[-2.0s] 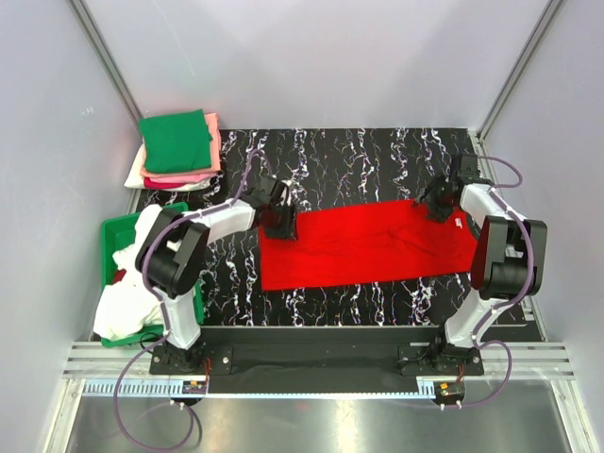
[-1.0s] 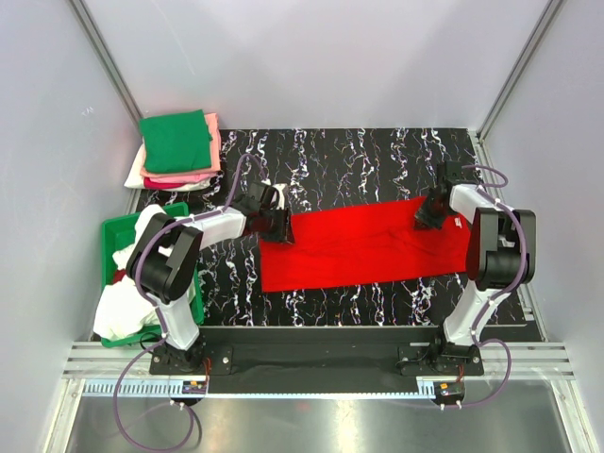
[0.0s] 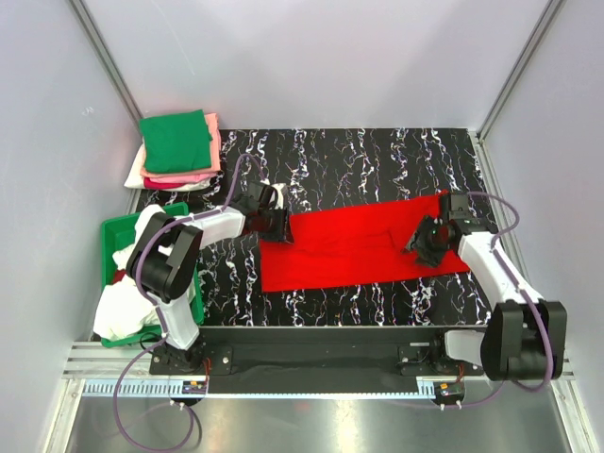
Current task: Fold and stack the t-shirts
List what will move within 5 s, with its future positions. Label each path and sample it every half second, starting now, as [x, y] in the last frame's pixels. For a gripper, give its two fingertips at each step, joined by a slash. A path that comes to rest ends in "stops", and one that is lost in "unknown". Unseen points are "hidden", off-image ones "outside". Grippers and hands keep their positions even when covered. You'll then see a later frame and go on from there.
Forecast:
red t-shirt: [367, 244] [367, 244] [368, 243] [366, 243] [362, 232] [346, 238] [335, 233] [329, 228] stops
robot's left gripper: [286, 241]/[293, 241] [286, 241]/[293, 241] [286, 240]/[293, 240] [288, 233]/[296, 233] [298, 242]/[306, 240] [332, 296]/[339, 295] [310, 294]/[318, 293] [293, 275]/[311, 273] [268, 293]/[288, 289] [267, 306]/[286, 301] [278, 305]/[293, 300]
robot's right gripper: [403, 252]/[414, 261] [418, 236]/[423, 239] [414, 261]/[419, 265] [417, 235]/[426, 243] [409, 208]/[418, 215] [329, 176]/[338, 181] [341, 162]/[351, 170] [335, 149]/[347, 162] [373, 189]/[391, 202] [375, 294]/[391, 307] [364, 309]/[373, 315]

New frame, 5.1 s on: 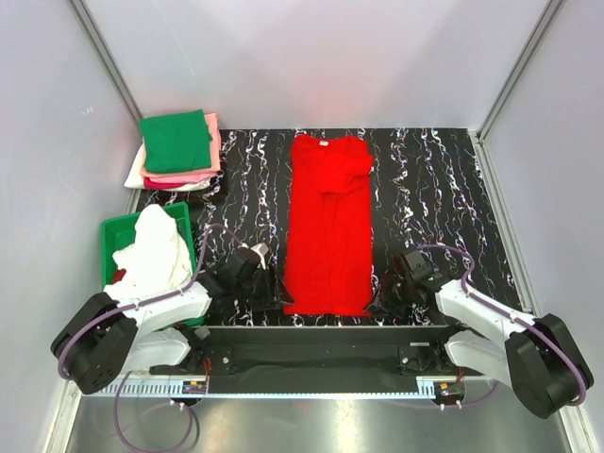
red t-shirt: [329, 226] [332, 231] [332, 218] [331, 200] [331, 195] [331, 194] [331, 194] [331, 194] [332, 198] [334, 223] [336, 240]
robot's left gripper: [280, 305]/[293, 301] [291, 311]/[291, 311] [295, 258]/[295, 258] [294, 205]/[294, 205] [294, 187]/[296, 185] [260, 191]/[280, 174] [270, 253]/[292, 239] [285, 242]/[303, 230] [302, 242]/[302, 242] [307, 262]/[308, 262] [294, 264]/[294, 264]
robot's right gripper: [365, 310]/[370, 314] [375, 314]/[375, 314] [375, 261]/[375, 261] [372, 204]/[372, 204] [368, 184]/[373, 187] [381, 170]/[397, 182] [372, 245]/[387, 257] [368, 235]/[377, 244] [372, 242]/[372, 242] [386, 255]/[386, 255] [390, 253]/[390, 253]

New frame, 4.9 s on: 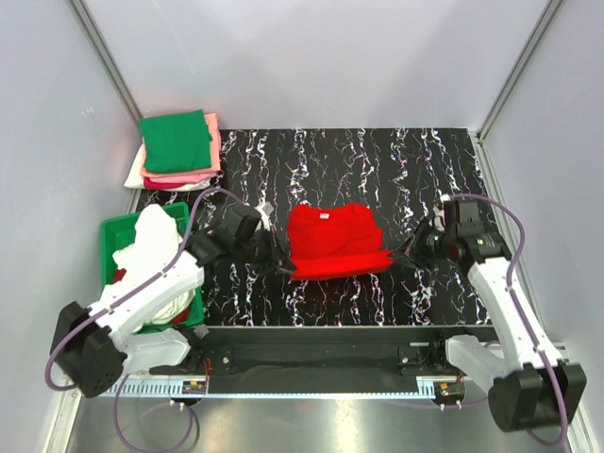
red t-shirt: [336, 242] [334, 233] [328, 216] [318, 205] [314, 203] [317, 206] [326, 217] [341, 227] [341, 227] [341, 227] [327, 228]
robot's left gripper: [294, 268]/[294, 268] [292, 227]/[293, 227] [292, 203]/[292, 203] [277, 199]/[291, 185] [264, 187]/[287, 174] [289, 231]/[312, 223] [288, 251]/[309, 243] [274, 250]/[299, 242] [284, 221]/[304, 212] [307, 212]/[317, 206] [314, 220]/[314, 220]
robot's right gripper: [390, 257]/[390, 257] [383, 219]/[383, 219] [366, 195]/[369, 197] [355, 166]/[367, 177] [353, 174]/[361, 183] [339, 213]/[342, 217] [347, 231]/[349, 235] [357, 227]/[369, 235] [352, 201]/[364, 209] [351, 210]/[363, 218] [352, 227]/[364, 236]

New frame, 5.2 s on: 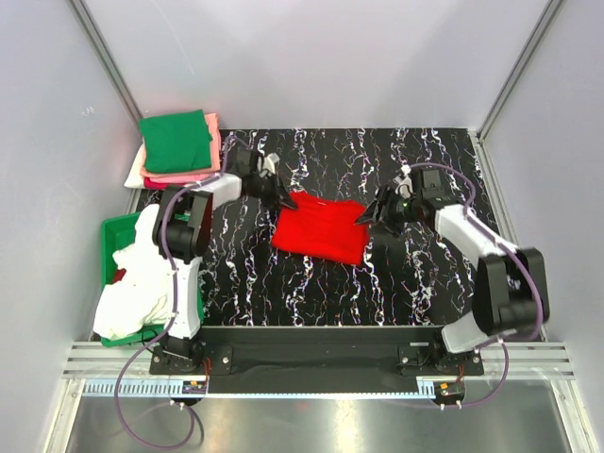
red t-shirt: [321, 228] [274, 192] [243, 160] [220, 140] [203, 129] [190, 124] [183, 127] [181, 132] stops
robot's left gripper: [296, 208]/[297, 208] [256, 168]/[256, 168] [225, 136]/[225, 135] [204, 114]/[204, 114] [184, 101]/[184, 101] [165, 101]/[165, 101] [152, 100]/[153, 100] [145, 115]/[145, 115] [140, 116]/[140, 116] [128, 131]/[146, 115] [118, 160]/[135, 138]
robot's right gripper: [356, 223]/[368, 232] [363, 238]/[375, 246] [364, 250]/[377, 259] [364, 261]/[377, 269] [363, 262]/[377, 270] [363, 263]/[376, 272] [362, 264]/[376, 273] [361, 268]/[375, 277] [358, 269]/[371, 279] stops

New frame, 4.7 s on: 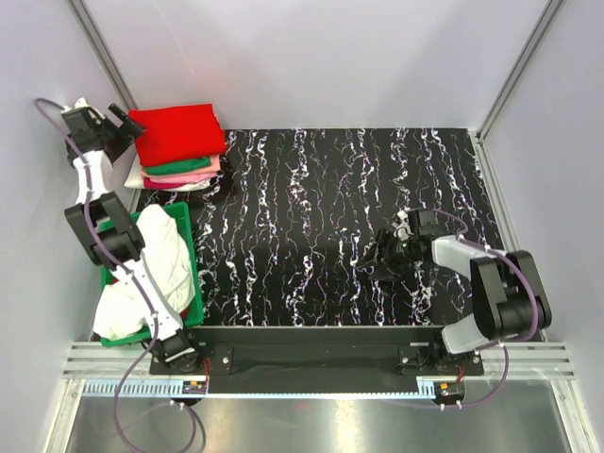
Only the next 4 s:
robot's left gripper: [124, 148]/[142, 129] [122, 156]/[135, 138] [128, 154]/[138, 139] [144, 158]/[147, 152] [144, 150]/[144, 150] [139, 152]/[140, 150] [128, 177]/[145, 154] [145, 212]/[164, 188] [171, 245]/[198, 229]
robot's right gripper: [357, 266]/[369, 276] [358, 270]/[371, 279] [358, 272]/[370, 281] [358, 273]/[370, 282] [358, 272]/[370, 282] [358, 273]/[370, 282] [357, 272]/[370, 282] [355, 269]/[367, 278] [371, 239]/[384, 245]

